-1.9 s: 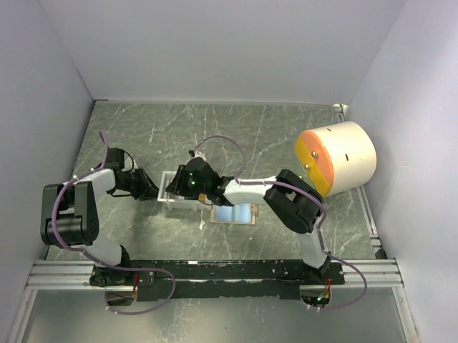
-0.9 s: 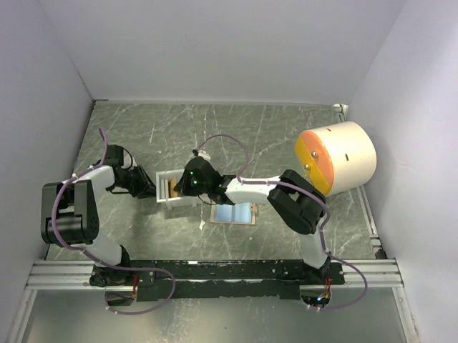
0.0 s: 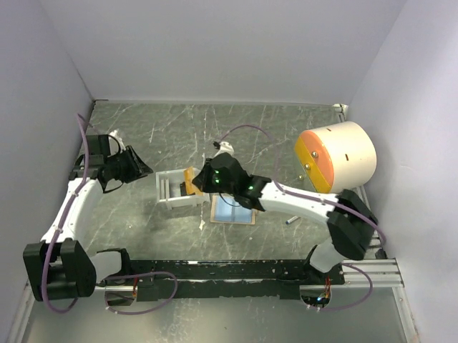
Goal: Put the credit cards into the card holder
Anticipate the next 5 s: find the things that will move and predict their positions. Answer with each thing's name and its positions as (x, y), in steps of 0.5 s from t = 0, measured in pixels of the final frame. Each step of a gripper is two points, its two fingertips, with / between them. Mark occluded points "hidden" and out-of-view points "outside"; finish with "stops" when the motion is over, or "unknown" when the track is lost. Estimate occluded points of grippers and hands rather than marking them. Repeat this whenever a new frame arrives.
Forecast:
orange credit card: (190, 182) (228, 192) (242, 204) (238, 206) (237, 209) (236, 209) (238, 209) (238, 206) stops
robot's left gripper: (147, 174)/(152, 171) (192, 191)/(192, 191) (214, 208)/(214, 208) (211, 212)/(211, 212) (211, 219)/(211, 219) stops
robot's right gripper: (194, 181)/(195, 181) (231, 192)/(232, 192) (245, 204)/(246, 204) (242, 206)/(243, 206) (241, 209)/(242, 209) (240, 210)/(241, 210) (242, 208)/(242, 209) (242, 207)/(242, 208) (244, 205)/(245, 205) stops

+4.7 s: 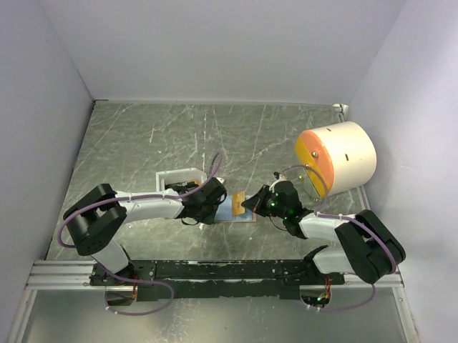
orange credit card: (238, 204) (238, 203) (237, 203) (235, 204) (235, 207) (236, 207) (235, 207) (234, 207) (232, 207) (228, 209) (228, 209)
robot's right gripper: (242, 203)/(243, 204) (242, 203)/(243, 203) (241, 203)/(241, 204) (239, 204)/(240, 205) (240, 209)/(240, 209) (236, 205)/(241, 207) (237, 204)/(244, 206) (234, 205)/(243, 207) (232, 203)/(241, 205) (228, 207)/(233, 207) (227, 205)/(238, 206)

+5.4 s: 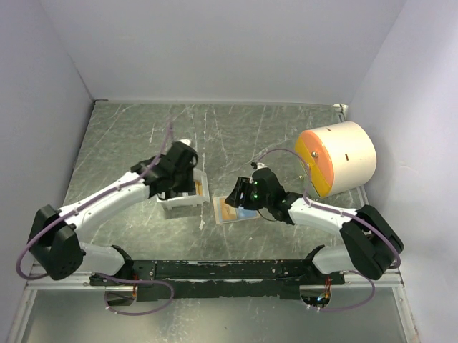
robot's left gripper: (191, 186)/(194, 186) (144, 176)/(146, 176) (143, 184)/(144, 183) (143, 182)/(152, 178) (159, 179)/(168, 178) (151, 184)/(165, 182) (151, 188)/(167, 187) (154, 185)/(165, 185) (154, 183)/(165, 183) (152, 187)/(167, 187) (155, 185)/(163, 185)
robot's right gripper: (226, 201)/(237, 202) (201, 179)/(214, 180) (173, 184)/(190, 183) (179, 180)/(195, 179) (199, 183)/(214, 183) (199, 187)/(214, 188) (198, 189)/(212, 189) (196, 189)/(210, 189) stops

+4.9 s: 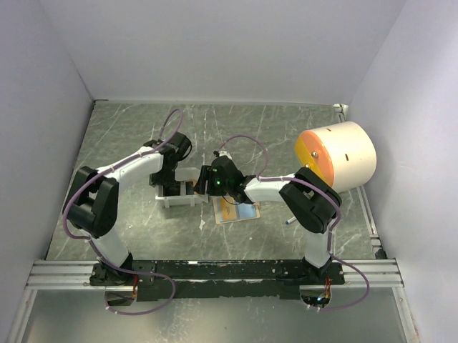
robot's left gripper: (155, 186)/(164, 186) (154, 184)/(163, 184) (153, 183)/(162, 184) (153, 183)/(160, 184) (154, 179)/(161, 180) (153, 178)/(161, 180) (153, 177)/(162, 179) (153, 176)/(164, 177) (143, 177)/(149, 175) (153, 181)/(154, 181) (159, 185)/(159, 185)
robot's right gripper: (194, 189)/(207, 190) (194, 189)/(206, 190) (193, 189)/(205, 190) (193, 189)/(205, 190) (193, 189)/(204, 190) (193, 189)/(204, 190) (193, 189)/(204, 190) (193, 189)/(204, 190) (194, 185)/(209, 186) (175, 178)/(193, 179) (169, 182)/(189, 182)

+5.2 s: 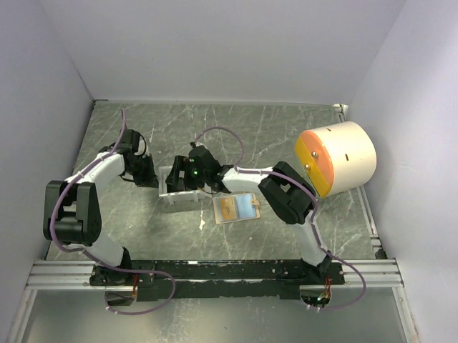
robot's left gripper: (160, 186)/(160, 186) (160, 188)/(160, 188) (161, 188)/(161, 188) (161, 188)/(161, 188) (159, 187)/(159, 187) (156, 185)/(156, 185) (158, 186)/(158, 186) (158, 187)/(158, 187) (158, 187)/(158, 187) (158, 187)/(158, 187) (149, 173)/(149, 173)
robot's right gripper: (167, 182)/(185, 183) (165, 182)/(178, 184) (166, 183)/(175, 184) (160, 182)/(170, 183) (160, 183)/(173, 183) (161, 182)/(170, 182) (166, 184)/(170, 185) (167, 184)/(169, 184) (167, 183)/(168, 183) (168, 181)/(169, 181) (173, 175)/(174, 175)

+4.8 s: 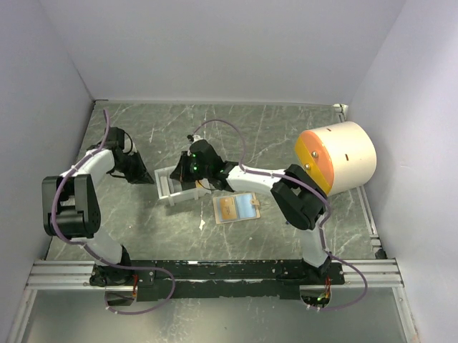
silver credit card: (175, 182) (182, 179) (199, 175) (203, 174) (203, 176) (208, 185) (215, 195) (225, 204) (230, 207) stops
robot's left gripper: (153, 181)/(153, 181) (144, 164)/(146, 163) (168, 169)/(174, 165) (187, 174)/(191, 169) (196, 174)/(196, 174) (200, 181)/(200, 181) (212, 190)/(212, 190) (224, 196)/(224, 196) (230, 203)/(230, 203) stops
robot's right gripper: (171, 176)/(172, 177) (184, 173)/(185, 173) (205, 170)/(205, 171) (210, 170)/(210, 170) (210, 174)/(210, 174) (224, 181)/(233, 182) (242, 192)/(258, 192) (246, 204)/(259, 203) (251, 210)/(258, 210) stops

